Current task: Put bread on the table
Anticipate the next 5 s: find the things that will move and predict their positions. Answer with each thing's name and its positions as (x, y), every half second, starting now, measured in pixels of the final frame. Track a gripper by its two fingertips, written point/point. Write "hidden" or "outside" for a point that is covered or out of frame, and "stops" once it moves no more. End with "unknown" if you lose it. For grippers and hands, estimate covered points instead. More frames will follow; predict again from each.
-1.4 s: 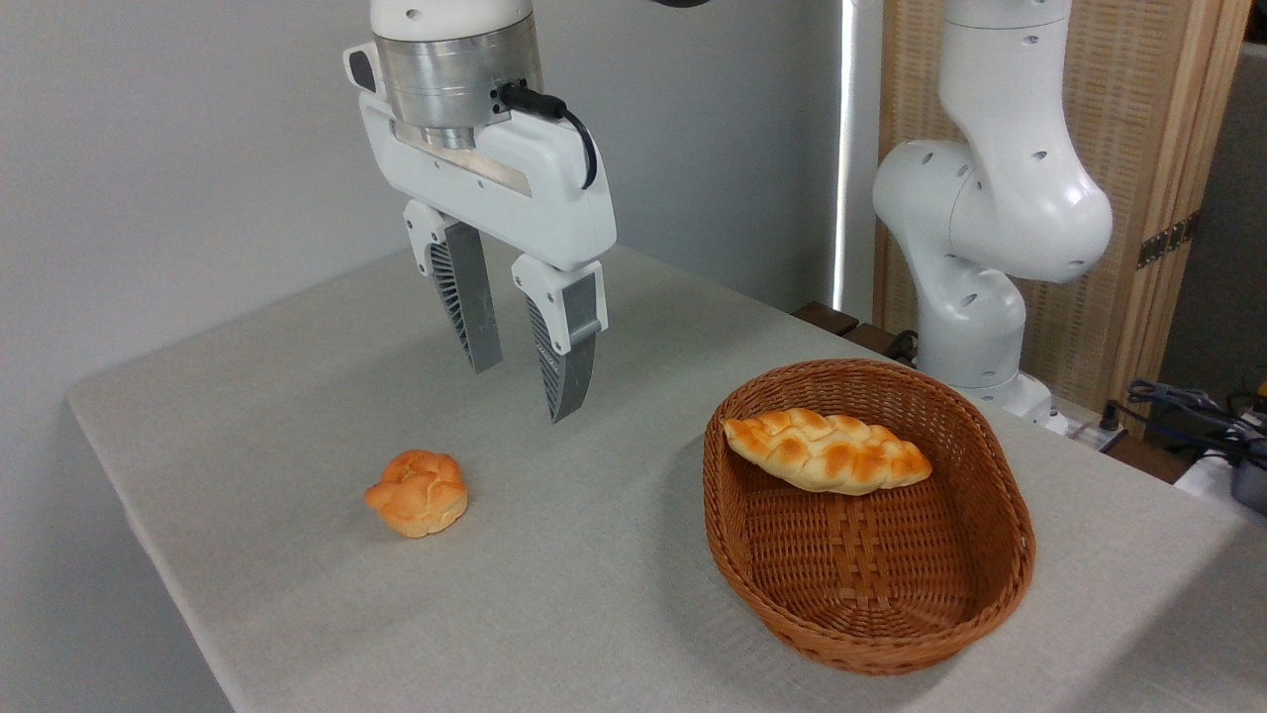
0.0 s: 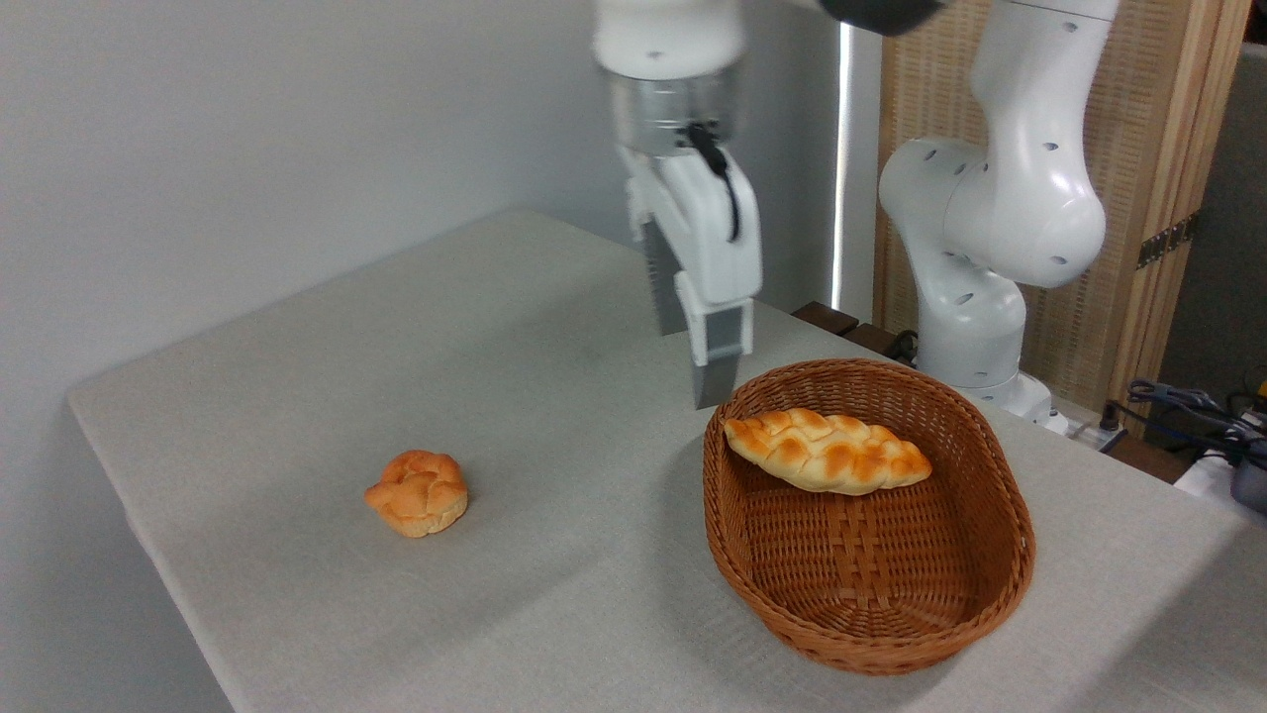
long braided bread loaf: (826, 452) (826, 452) (826, 452) (826, 452) (826, 452) (826, 449) (828, 434) (767, 391) (575, 427) (491, 516) (491, 584)
robot gripper: (707, 406)/(669, 335) (773, 430)/(768, 358) (784, 458)/(792, 387) (800, 481)/(810, 410) (808, 486)/(817, 417) (812, 481)/(820, 418) (814, 452)/(821, 409) (758, 400)/(761, 372) (578, 439)/(578, 411) (496, 532)/(496, 500) (498, 572)/(492, 518)

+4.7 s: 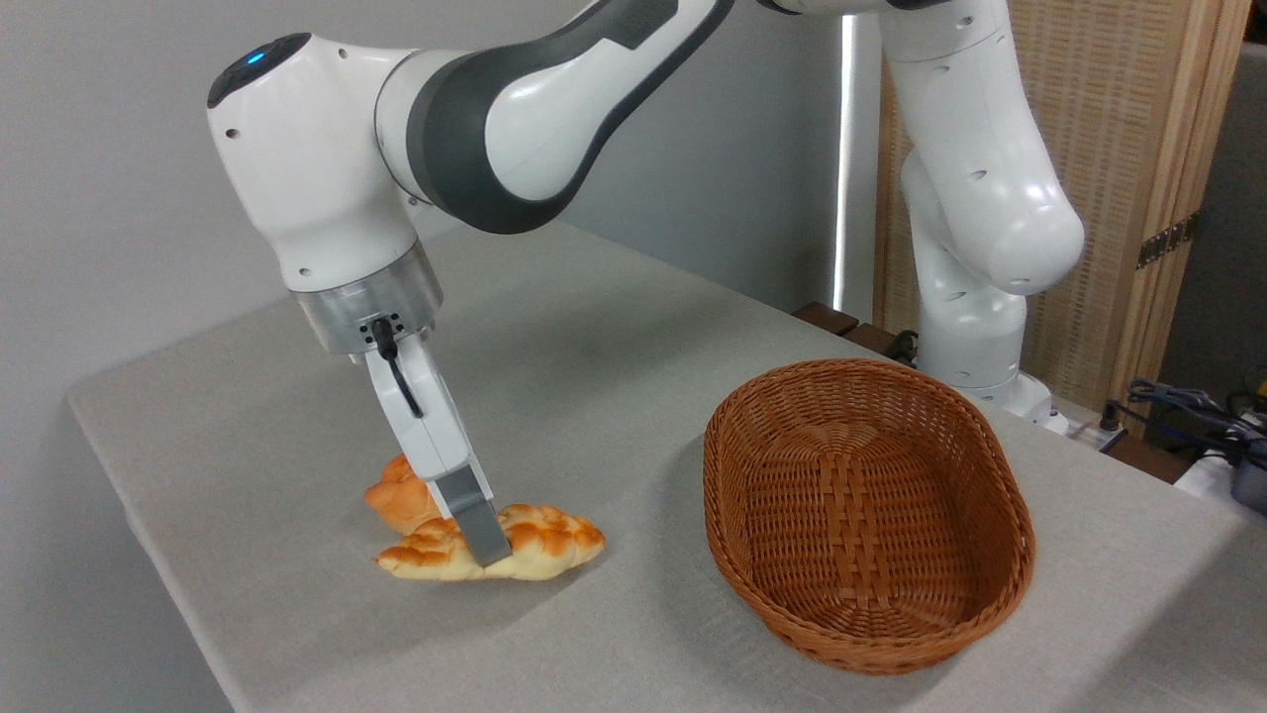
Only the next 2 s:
long braided bread loaf: (493, 545) (490, 611) (491, 633) stops
robot gripper: (495, 562)/(495, 529) (500, 579)/(490, 511) (485, 484)/(429, 417) (521, 417)/(450, 361) (534, 406)/(466, 356)

